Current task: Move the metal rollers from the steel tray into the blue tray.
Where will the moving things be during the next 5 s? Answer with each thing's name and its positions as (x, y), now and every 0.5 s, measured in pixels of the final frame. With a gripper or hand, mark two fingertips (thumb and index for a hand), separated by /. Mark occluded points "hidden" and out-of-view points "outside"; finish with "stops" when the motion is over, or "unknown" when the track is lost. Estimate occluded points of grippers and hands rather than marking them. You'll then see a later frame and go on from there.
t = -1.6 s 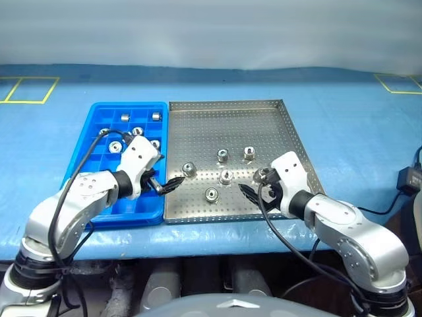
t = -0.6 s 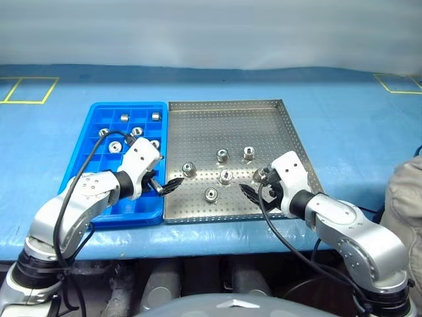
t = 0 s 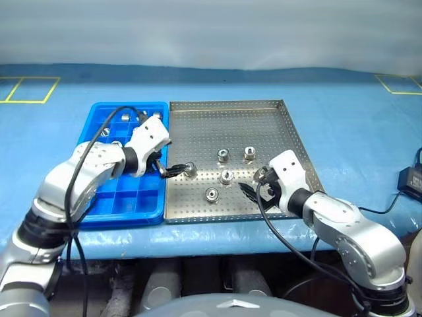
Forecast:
metal roller: (190, 170) (187, 170) (184, 170) (173, 122) hidden hidden hidden (84, 169) (84, 169) (84, 169) (89, 167)
metal roller: (226, 177) (224, 176) (222, 176) (219, 175) hidden (227, 176) (225, 175) (220, 174) (221, 166) (227, 145) (194, 123)
metal roller: (250, 153) (247, 152) (243, 151) (241, 151) (251, 153) (250, 153) (246, 152) (241, 150) (239, 150) (239, 150) (243, 151)
metal roller: (262, 175) (259, 174) (256, 172) (254, 172) (264, 174) (262, 174) (259, 172) (253, 171) (251, 170) (251, 170) (255, 172)
left gripper: (172, 141)/(189, 166) (178, 153)/(188, 170) (184, 164)/(187, 174) (163, 121)/(174, 128) (91, 145)/(107, 145) (82, 151)/(108, 152) (130, 149)/(159, 157) (196, 159)/(212, 175) (222, 158)/(232, 174) (228, 139)/(237, 150) (191, 118)/(204, 124)
right gripper: (238, 182)/(262, 168) (238, 183)/(262, 169) (238, 183)/(262, 170) (226, 179)/(249, 164) (193, 187)/(214, 164) (200, 186)/(222, 165) (213, 188)/(236, 170) (227, 188)/(253, 174) (231, 187)/(258, 175) (228, 184)/(255, 172) (218, 183)/(243, 167)

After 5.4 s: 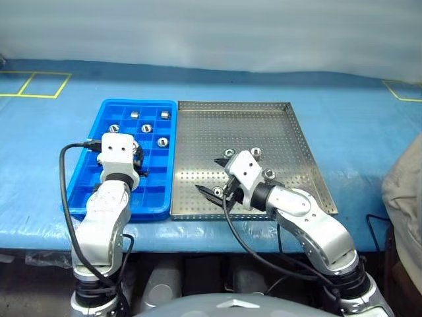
metal roller: (104, 159) (107, 157) hidden (89, 166) (86, 168) (88, 168) (93, 164) (106, 158) (118, 152) hidden (103, 159)
metal roller: (133, 147) hidden hidden (105, 187) (102, 189) (104, 188) (108, 185) (118, 178) (129, 172) hidden (114, 177)
metal roller: (218, 192) (220, 193) (220, 193) (208, 193) (210, 192) (206, 181) (168, 150) hidden hidden (94, 192) (87, 197)
metal roller: (229, 155) (233, 156) (233, 156) (218, 155) (216, 154) (217, 155) (222, 155) (232, 156) (243, 158) (234, 161) (230, 156)
metal roller: (256, 154) (260, 155) (260, 155) (244, 151) (241, 151) (243, 151) (247, 152) (258, 155) (269, 159) hidden (257, 154)
metal roller: (268, 175) (271, 177) (271, 177) (256, 172) (254, 171) (255, 172) hidden hidden (282, 182) hidden hidden
left gripper: (127, 143)/(141, 147) (109, 168)/(126, 171) (109, 134)/(148, 135) (196, 173)/(210, 192) (211, 186)/(218, 200) (204, 176)/(212, 185) (164, 147)/(176, 153) (127, 159)/(154, 160) (90, 171)/(131, 168) (146, 158)/(181, 164) (196, 171)/(222, 188)
right gripper: (194, 185)/(214, 160) (193, 188)/(211, 162) (206, 185)/(228, 163) (239, 190)/(264, 174) (237, 186)/(264, 172) (232, 185)/(257, 169) (218, 183)/(240, 164) (207, 184)/(227, 163) (196, 184)/(215, 163) (217, 154)/(236, 146) (220, 152)/(236, 144)

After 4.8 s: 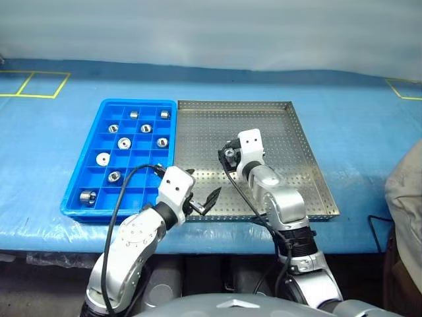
metal roller: (103, 159) (102, 160) (111, 156) (129, 148) (147, 142) (138, 145) (108, 157) (96, 163) (101, 160) (110, 156) (127, 149)
metal roller: (115, 177) (114, 178) (121, 173) (137, 166) (154, 160) (145, 163) (119, 175) (108, 181) (112, 178) (120, 174) (136, 166)
metal roller: (88, 197) (87, 197) (95, 192) hidden hidden (111, 182) (92, 194) (81, 202) (86, 198) (94, 193) (109, 182)
metal roller: (230, 155) (230, 157) (203, 134) (184, 133) (181, 145) hidden (131, 164) (132, 164) (137, 162) (145, 159) (160, 155)
metal roller: (257, 154) (256, 154) (264, 157) (280, 163) (297, 171) hidden (252, 152) (251, 153) (227, 150) (186, 145) (171, 157)
metal roller: hidden (268, 175) (276, 179) (290, 187) (305, 197) hidden hidden hidden hidden (276, 179) (290, 188)
left gripper: (194, 170)/(221, 187) (197, 172)/(224, 190) (165, 160)/(197, 168) (140, 160)/(175, 162) (134, 160)/(170, 162) (156, 152)/(190, 159) (191, 161)/(220, 176) (205, 169)/(231, 189) (185, 168)/(213, 182) (153, 168)/(186, 174) (138, 177)/(173, 181)
right gripper: (219, 151)/(235, 140) (222, 155)/(237, 150) (196, 136)/(209, 129) (179, 138)/(191, 129) (171, 148)/(186, 137) (203, 135)/(225, 127) (236, 136)/(259, 132) (243, 149)/(260, 146) (220, 151)/(233, 145) (180, 148)/(192, 139) (166, 162)/(178, 153)

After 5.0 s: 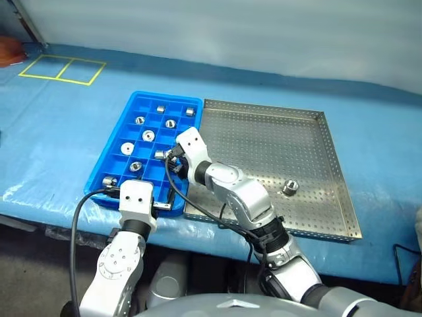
metal roller: (127, 149) (124, 150) (105, 159) (93, 165) (93, 165) (94, 164) (104, 159) (132, 147) (147, 142) stops
metal roller: (136, 166) (133, 168) (116, 177) (105, 182) (105, 183) (105, 182) (115, 177) (139, 165) (153, 160) stops
metal roller: (109, 182) (106, 184) (90, 196) (79, 204) (78, 205) (79, 204) (88, 197) (114, 180) (128, 173) stops
metal roller: (160, 155) (156, 155) (140, 161) (129, 165) (129, 165) (130, 165) (138, 161) (164, 154) (178, 151) (180, 149) (230, 164)
metal roller: (171, 157) (171, 169) (160, 178) (150, 181) (150, 181) (150, 180) hidden hidden hidden hidden hidden
metal roller: (290, 188) (287, 185) (272, 177) (262, 173) (260, 174) (258, 172) (198, 147) (166, 167) (167, 178) (171, 181) (170, 182)
left gripper: (138, 177)/(173, 181) (151, 168)/(184, 173) (178, 165)/(207, 177) (205, 178)/(229, 199) (213, 186)/(236, 210) (211, 184)/(233, 207) (162, 165)/(193, 177) (126, 180)/(162, 186) (126, 175)/(163, 181) (132, 170)/(168, 177) (137, 166)/(174, 175)
right gripper: (166, 162)/(178, 153) (180, 158)/(196, 147) (219, 157)/(242, 151) (245, 164)/(270, 163) (249, 170)/(269, 168) (250, 171)/(265, 168) (190, 149)/(204, 142) (160, 172)/(172, 162) (162, 183)/(174, 173) (167, 185)/(182, 170) (168, 184)/(183, 167)
human hand: outside outside outside outside outside outside outside outside (216, 143)/(214, 137) (189, 151)/(188, 142) (230, 167)/(231, 158)

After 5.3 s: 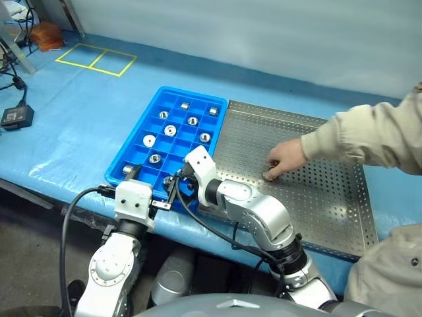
metal roller: (149, 141) (142, 143) (129, 147) (117, 153) (113, 155) (127, 149) (155, 140) (169, 137) (169, 137) (162, 139) (126, 150)
metal roller: (155, 159) (149, 161) (136, 166) (125, 171) (123, 172) (135, 168) (160, 158) (173, 155) (173, 155) (166, 158) (134, 169)
metal roller: (130, 170) (123, 174) (111, 180) (100, 188) (97, 190) (110, 183) (135, 170) (147, 164) (148, 164) (141, 167) (108, 184)
metal roller: (268, 175) (266, 172) hidden (245, 165) (235, 166) (184, 143) (176, 149) (186, 147) (195, 147) (194, 148) (162, 154)
metal roller: hidden (189, 170) (178, 172) (168, 174) (166, 175) (176, 174) (198, 170) (209, 170) (210, 170) (203, 170) (181, 172)
metal roller: (169, 182) (166, 184) hidden (144, 191) (142, 193) hidden (174, 182) (185, 180) (185, 180) (185, 180) hidden
left gripper: (141, 164)/(177, 174) (150, 162)/(185, 171) (168, 166)/(200, 180) (176, 169)/(206, 185) (175, 172)/(206, 188) (166, 174)/(197, 187) (159, 175)/(192, 188) (161, 172)/(194, 184) (164, 169)/(197, 182) (169, 162)/(200, 176) (171, 146)/(200, 163)
right gripper: (168, 184)/(183, 165) (186, 163)/(205, 152) (230, 145)/(253, 140) (232, 162)/(253, 158) (228, 167)/(241, 160) (179, 148)/(190, 138) (169, 153)/(182, 143) (177, 151)/(191, 140) (185, 145)/(199, 134) (197, 138)/(215, 128) (227, 148)/(251, 140)

